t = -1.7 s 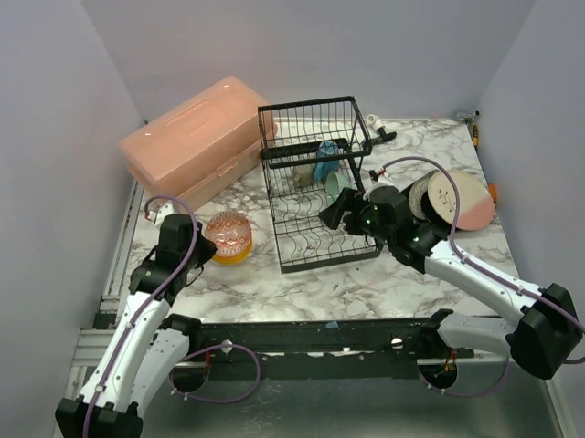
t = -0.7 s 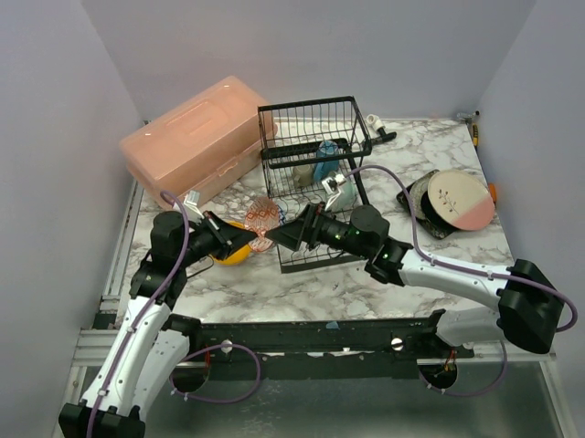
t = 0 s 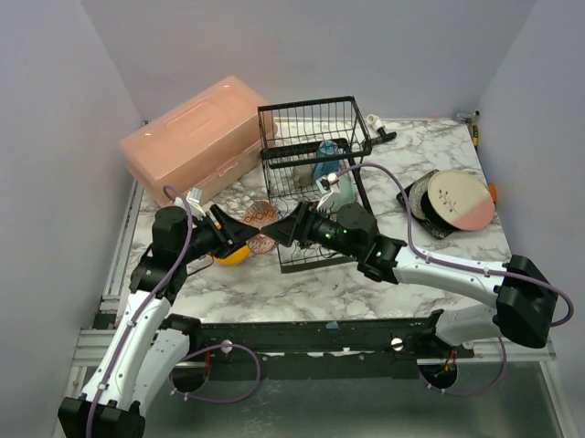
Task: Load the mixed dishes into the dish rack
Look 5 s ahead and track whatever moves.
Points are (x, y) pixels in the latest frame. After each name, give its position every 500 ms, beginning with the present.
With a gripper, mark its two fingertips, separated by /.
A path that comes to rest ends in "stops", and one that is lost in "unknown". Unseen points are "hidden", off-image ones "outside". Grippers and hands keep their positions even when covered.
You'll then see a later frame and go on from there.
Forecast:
blue zigzag bowl with red patterned inside: (265, 226) (289, 222) hidden hidden hidden hidden (314, 194) stops
robot's left gripper: (251, 237)/(258, 229) (220, 229)/(245, 222) (200, 230)/(231, 227) (199, 230)/(230, 228) (199, 229)/(231, 227) (200, 229)/(232, 227) (203, 230)/(234, 228) (201, 235)/(231, 229) (207, 254)/(224, 243) (206, 263)/(217, 255) (211, 254)/(211, 254)
robot's right gripper: (263, 229)/(275, 228) (278, 226)/(295, 228) (304, 207)/(325, 209) (309, 206)/(331, 204) (304, 199)/(325, 196) (302, 200)/(324, 197) (300, 199)/(329, 194) (297, 207)/(326, 203) (301, 211)/(329, 208) (305, 213)/(334, 210) (305, 213)/(333, 211)

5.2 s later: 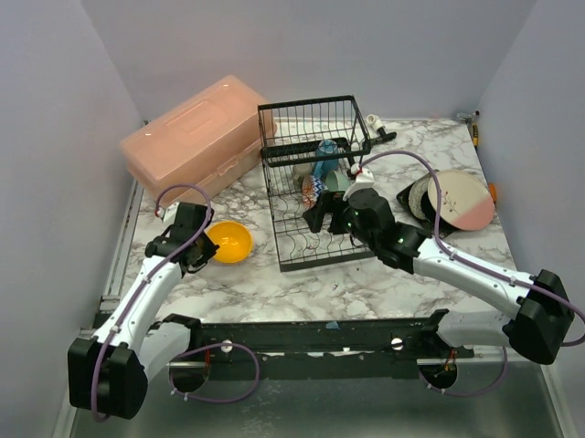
yellow bowl: (229, 242) (232, 232) (261, 224) (271, 224) (277, 224) (306, 220) (357, 216) (354, 222) (338, 224) (324, 230) (324, 228)
robot's left gripper: (210, 252)/(210, 252) (214, 239)/(214, 239) (246, 228)/(246, 228) (256, 231)/(256, 231) (254, 232)/(257, 230) (227, 229)/(251, 223) (207, 229)/(236, 227) stops
robot's right gripper: (304, 214)/(332, 211) (288, 221)/(311, 218) (276, 233)/(285, 235) (277, 229)/(283, 231) (278, 227)/(282, 230) (312, 217)/(325, 219) (352, 220)/(372, 218) (347, 229)/(366, 222) (324, 228)/(342, 222) (318, 233)/(336, 228) (312, 231)/(331, 226)

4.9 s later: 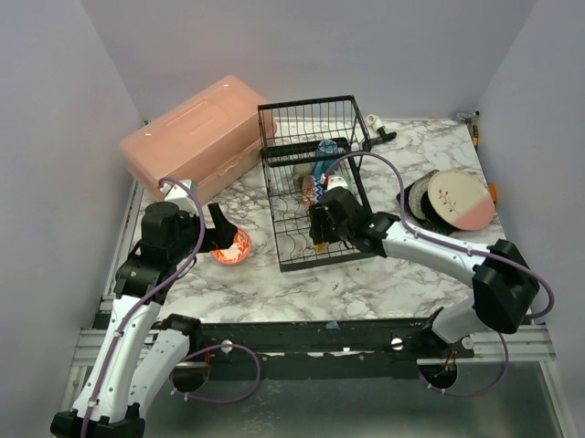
orange and white floral bowl: (230, 245) (230, 245) (230, 245) (230, 245) (230, 245) (230, 245) (230, 245) (237, 249) (248, 241) (260, 235) (268, 235)
robot's left gripper: (206, 229)/(235, 227) (207, 229)/(236, 227) (207, 229)/(236, 227) (207, 229)/(236, 227) (207, 234)/(236, 227) (210, 263)/(232, 247) (213, 263)/(227, 250) (227, 260)/(228, 260) (239, 252)/(239, 252) (260, 239)/(260, 239) (265, 242)/(265, 242)
robot's right gripper: (313, 232)/(331, 227) (317, 226)/(336, 221) (311, 235)/(330, 229) (306, 236)/(335, 227) (308, 224)/(339, 217) (314, 227)/(345, 220) (317, 228)/(348, 222) (319, 226)/(350, 222) (302, 237)/(330, 232) (272, 251)/(290, 243) (270, 243)/(285, 238)

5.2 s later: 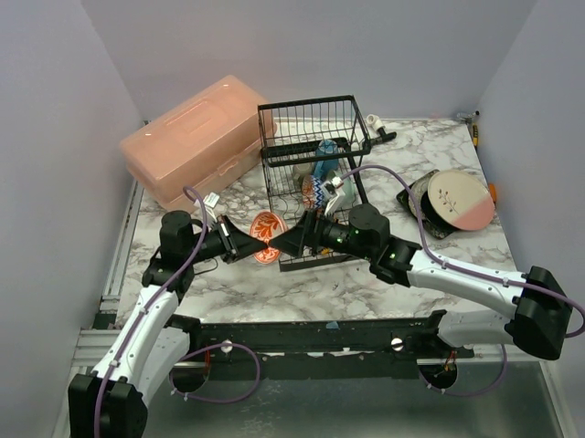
orange and white floral bowl: (269, 237) (274, 238) (296, 234) (356, 213) (366, 218) (358, 223) (351, 226) stops
robot's left gripper: (267, 244)/(267, 244) (269, 243)/(270, 243) (261, 242)/(273, 237) (240, 224)/(262, 227) (194, 225)/(226, 225) (195, 225)/(226, 224) (198, 224)/(229, 224) (198, 224)/(229, 224) stops
robot's right gripper: (270, 242)/(285, 237) (273, 241)/(284, 239) (293, 235)/(307, 234) (348, 214)/(372, 216) (359, 217)/(384, 215) (346, 224)/(369, 219) (343, 231)/(365, 226) (340, 230)/(361, 225) (338, 227)/(365, 223) (358, 207)/(389, 210) (451, 203)/(471, 228)

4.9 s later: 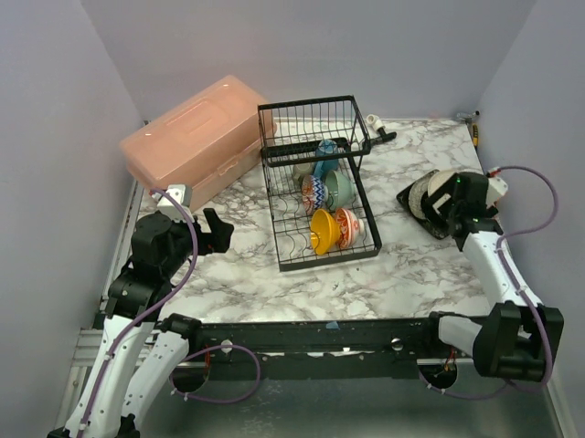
cream and pink plate with twig motif: (461, 200) (461, 200) (461, 200) (460, 200) (457, 200) (454, 201) (444, 199) (441, 198) stops
robot's left gripper: (202, 224)/(232, 225) (205, 224)/(235, 226) (206, 225)/(236, 226) (207, 225)/(237, 226) (208, 225)/(237, 227) (209, 225)/(238, 227) (210, 225)/(239, 227) (213, 225)/(242, 230) (225, 230)/(253, 239) stops
robot's right gripper: (436, 198)/(460, 220) (470, 215)/(477, 242) (466, 218)/(466, 236) (468, 221)/(468, 227) (471, 222)/(471, 224) (469, 222)/(469, 225) (456, 219)/(456, 222) (457, 213)/(458, 224) (460, 210)/(461, 220) (461, 208)/(461, 209) (464, 204)/(464, 206)

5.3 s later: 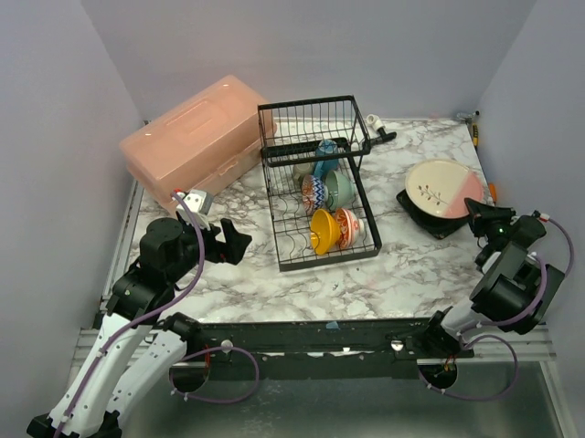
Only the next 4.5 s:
cream and pink plate with twig motif: (444, 189) (426, 180) (361, 210) (318, 227) (319, 222) (324, 158) (350, 97) (358, 95) (363, 95) hidden
robot's left gripper: (222, 228)/(250, 236) (242, 231)/(266, 237) (291, 241)/(300, 236) (295, 238)/(296, 237) (296, 233)/(297, 233) (252, 210)/(275, 212) (217, 206)/(248, 211) stops
robot's right gripper: (467, 201)/(466, 203) (452, 186)/(452, 188) (376, 205)/(376, 207) (346, 216)/(346, 218) (335, 219)/(335, 219) (341, 154)/(342, 155) (363, 89)/(367, 89) (365, 89)/(370, 89) (368, 89)/(373, 88) (356, 98)/(361, 97)

